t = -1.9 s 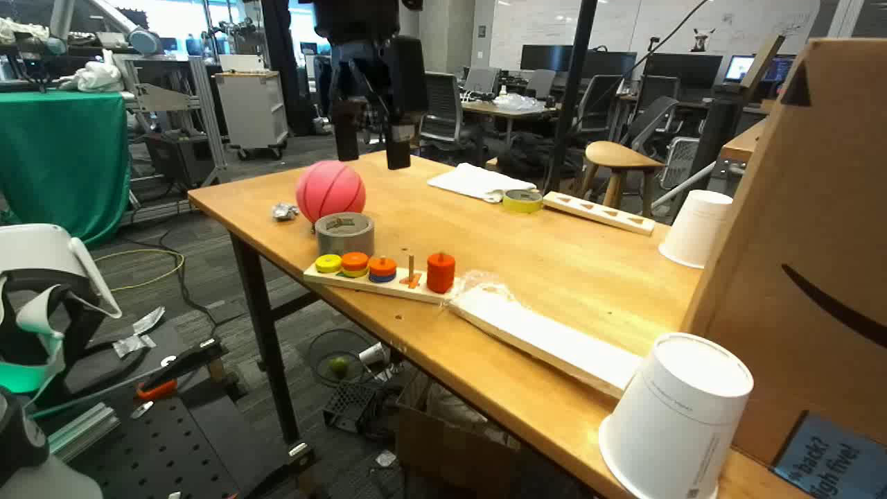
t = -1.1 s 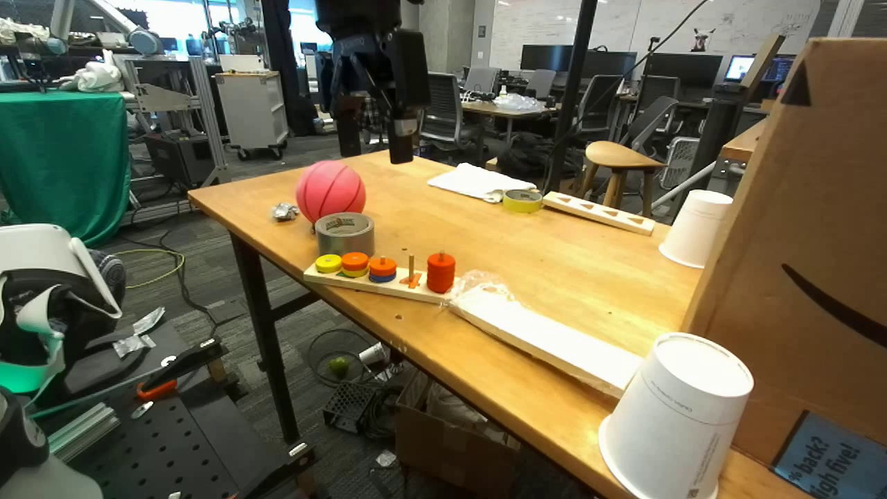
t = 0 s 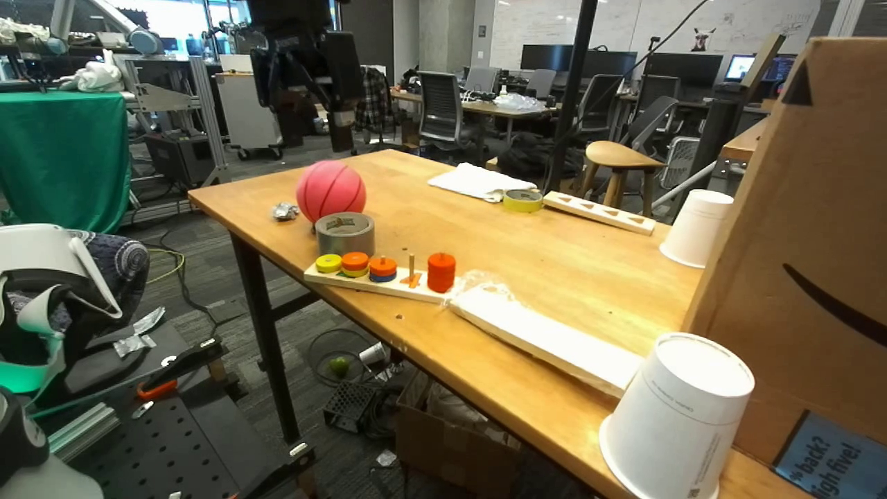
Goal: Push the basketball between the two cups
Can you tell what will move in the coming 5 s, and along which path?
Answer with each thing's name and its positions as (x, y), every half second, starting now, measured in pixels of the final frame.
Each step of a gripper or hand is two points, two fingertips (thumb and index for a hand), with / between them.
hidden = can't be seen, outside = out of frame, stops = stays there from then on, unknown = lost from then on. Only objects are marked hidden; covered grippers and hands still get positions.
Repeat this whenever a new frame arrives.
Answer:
pink basketball: (331, 195) (331, 195) (331, 195) (331, 196) (332, 197) (344, 199) (411, 207) (483, 236) (551, 264) (583, 267) (549, 236)
human hand: outside (31, 179)/(71, 168) (86, 204)/(111, 200) outside outside outside outside outside outside outside outside
gripper: (342, 149)/(295, 147) (264, 96)/(213, 101) (272, 92)/(220, 99) (278, 148)/(225, 149) (279, 181)/(222, 177) (305, 197)/(250, 189) (444, 171)/(390, 176) (477, 140)/(419, 154) (369, 144)/(313, 156) (360, 166)/(301, 177) (377, 166)/(320, 177)

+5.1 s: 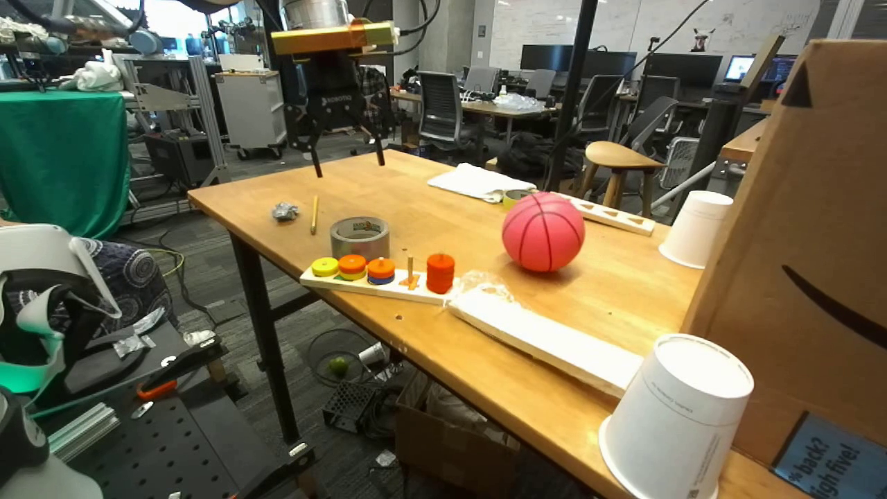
pink basketball: (543, 231) (510, 208) (506, 207) (530, 226) (559, 250) (552, 249) (545, 240) (588, 251) (634, 260) (624, 252) (575, 232)
gripper: (381, 165)/(324, 177) (395, 158)/(342, 166) (419, 145)/(374, 154) (454, 159)/(419, 169) (492, 185)/(459, 192) (519, 199)/(490, 206) (532, 211)/(504, 219) (626, 198)/(604, 214) (718, 175)/(716, 203) (682, 163)/(669, 194) (577, 122)/(548, 143)

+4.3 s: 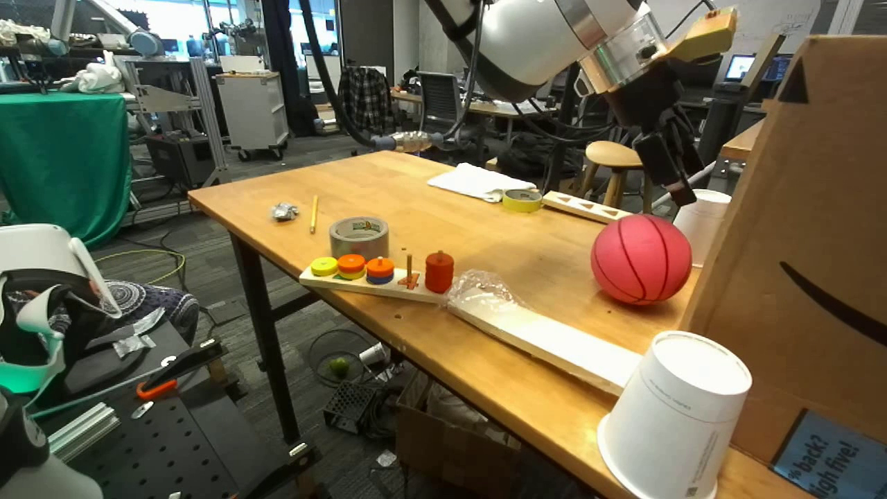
pink basketball: (640, 259) (592, 239) (543, 219) (498, 199) (514, 195) (566, 201) (613, 209) (611, 214) (588, 216) (605, 223) (620, 229)
gripper: (697, 173)/(690, 203) (617, 127)/(591, 153) (525, 145)/(490, 156) (485, 158)/(453, 163) (459, 144)/(433, 149) (468, 143)/(442, 147) (484, 151)/(457, 155) (521, 165)/(492, 171) (543, 184)/(513, 191) (591, 192)/(558, 201) (672, 183)/(645, 207)

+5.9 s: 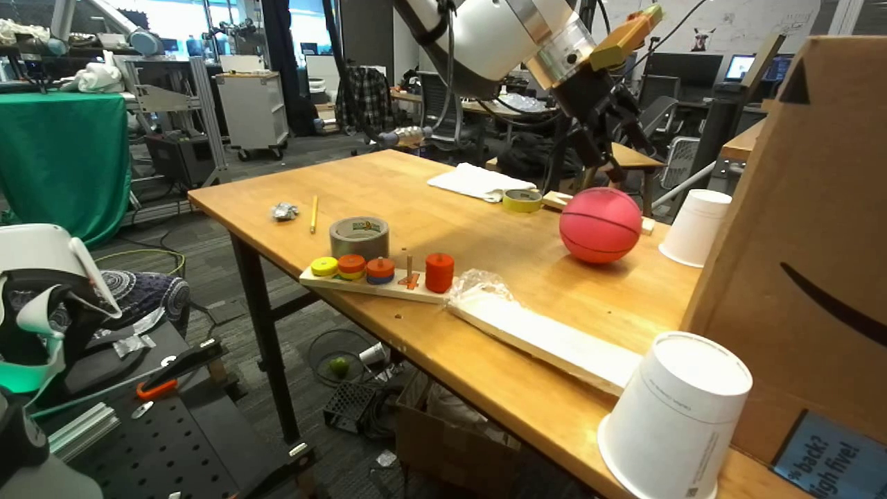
pink basketball: (600, 226) (549, 216) (530, 211) (549, 211) (574, 211) (572, 212) (557, 214) (559, 219) (594, 231) (629, 244) (602, 241)
gripper: (642, 148)/(622, 179) (554, 139)/(525, 163) (486, 150)/(454, 160) (472, 151)/(441, 158) (498, 153)/(469, 163) (517, 172)/(489, 183) (517, 190)/(485, 194) (557, 198)/(521, 202) (668, 205)/(637, 224) (717, 137)/(695, 173) (601, 112)/(568, 141)

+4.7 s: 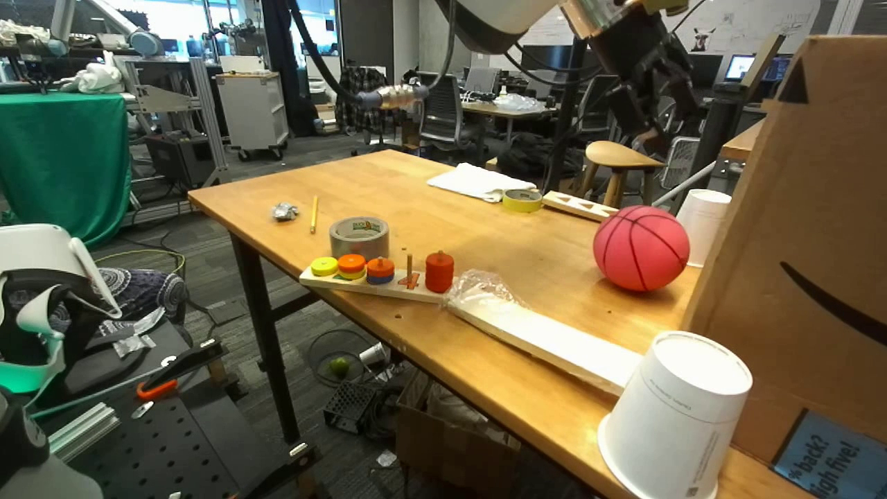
pink basketball: (640, 248) (583, 238) (525, 227) (489, 220) (537, 222) (576, 224) (578, 222) (585, 229) (595, 242) (605, 254) (531, 261)
gripper: (688, 111)/(663, 148) (563, 130)/(527, 152) (499, 161)/(464, 169) (487, 171)/(453, 174) (482, 171)/(451, 173) (486, 166)/(459, 172) (507, 187)/(482, 195) (532, 204)/(507, 213) (612, 186)/(592, 206) (668, 92)/(662, 125) (617, 102)/(596, 135)

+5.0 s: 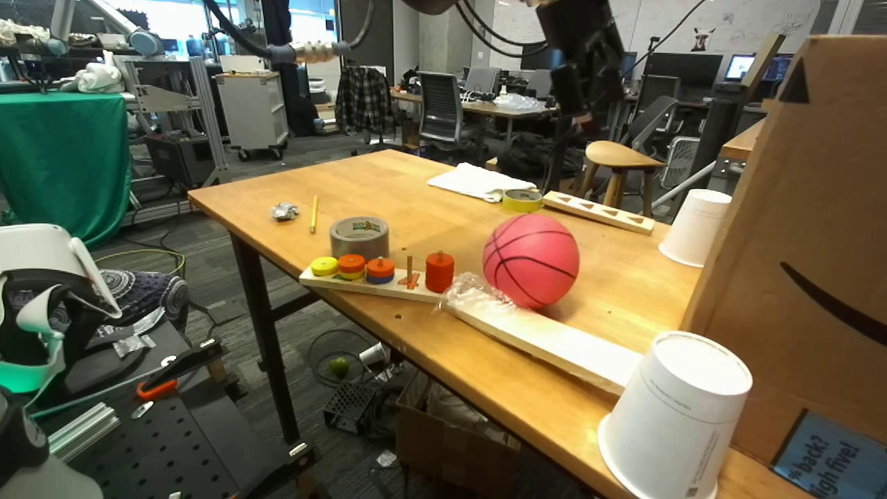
pink basketball: (531, 261) (526, 238) (527, 231) (524, 246) (541, 263) (565, 264) (587, 262) (608, 258) (628, 254) (588, 239) (548, 231)
gripper: (617, 102)/(596, 135) (513, 135)/(478, 149) (484, 140)/(450, 149) (483, 154)/(458, 168) (504, 197)/(477, 211) (513, 216)/(485, 230) (530, 234)/(504, 250) (594, 219)/(575, 245) (618, 168)/(606, 202) (616, 165)/(603, 200) (543, 126)/(522, 157)

